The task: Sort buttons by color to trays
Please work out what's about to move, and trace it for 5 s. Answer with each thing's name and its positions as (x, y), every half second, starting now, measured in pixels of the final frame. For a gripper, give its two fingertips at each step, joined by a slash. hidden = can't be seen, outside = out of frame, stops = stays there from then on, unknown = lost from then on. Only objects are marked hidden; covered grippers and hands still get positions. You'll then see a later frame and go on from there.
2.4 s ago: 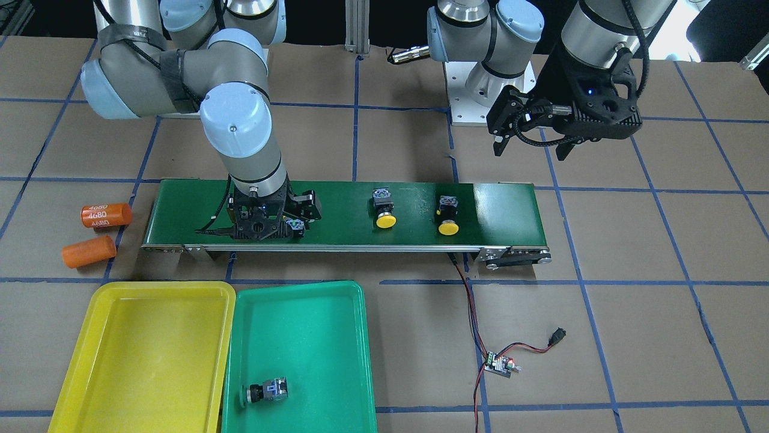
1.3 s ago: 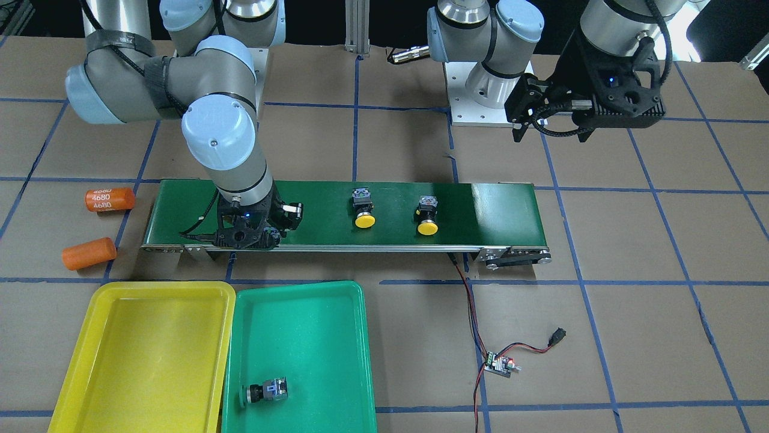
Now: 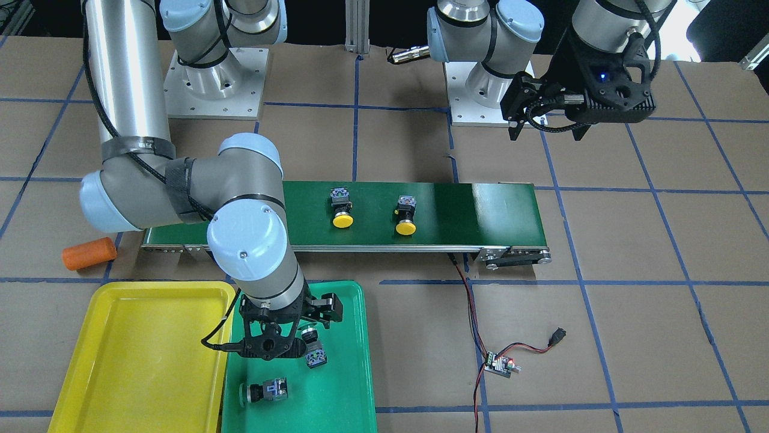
yellow push button: (341, 208) (333, 208) (325, 208) (316, 208) (306, 208) hidden hidden hidden (232, 272) (194, 327) (176, 354)
yellow push button: (405, 215) (397, 215) (389, 215) (380, 215) (371, 214) (363, 214) (357, 214) (346, 214) (336, 214) (327, 214) (318, 214)
robot's right gripper: (325, 321)/(276, 321) (296, 242)/(242, 240) (293, 197)/(240, 195) (302, 198)/(252, 197) (313, 203)/(267, 203) (316, 198)/(274, 198) (311, 206)/(280, 205) (298, 219)/(277, 219) (214, 282)/(191, 279) (187, 343)/(164, 339) (196, 313)/(145, 306)

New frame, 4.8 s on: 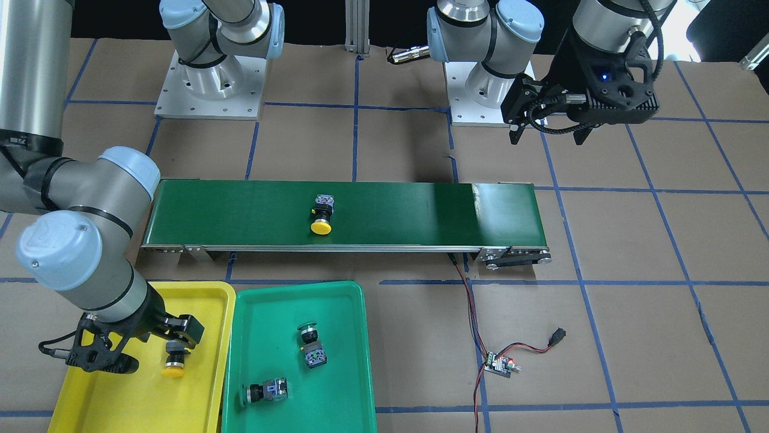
yellow push button: (322, 214) (313, 214) (304, 214) (295, 215) (286, 215) (277, 216) (270, 216) (236, 243) (211, 278) (201, 319) (192, 359)
robot's right gripper: (192, 342)/(154, 337) (211, 260)/(155, 256) (282, 197)/(227, 195) (296, 198)/(248, 197) (304, 202)/(259, 200) (305, 216)/(262, 212) (284, 220)/(263, 217) (264, 233)/(248, 230) (212, 309)/(194, 305) (204, 358)/(187, 354) (210, 359)/(162, 352)

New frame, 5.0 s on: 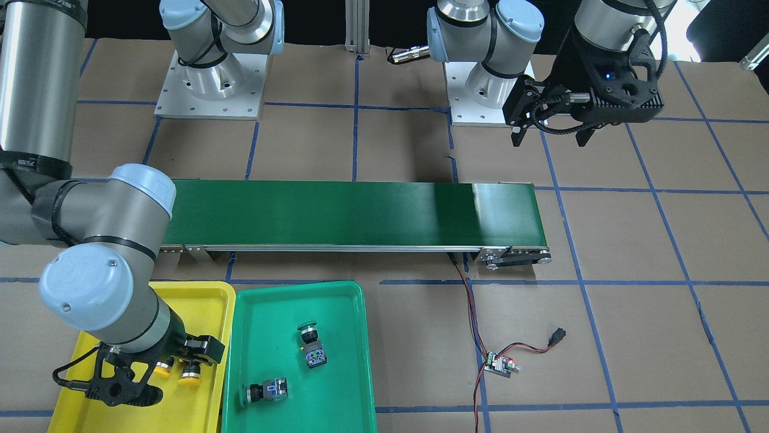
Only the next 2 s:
robot's right gripper: (210, 358)/(160, 350) (199, 312)/(141, 305) (206, 250)/(147, 243) (197, 161)/(136, 153) (200, 143)/(139, 135)

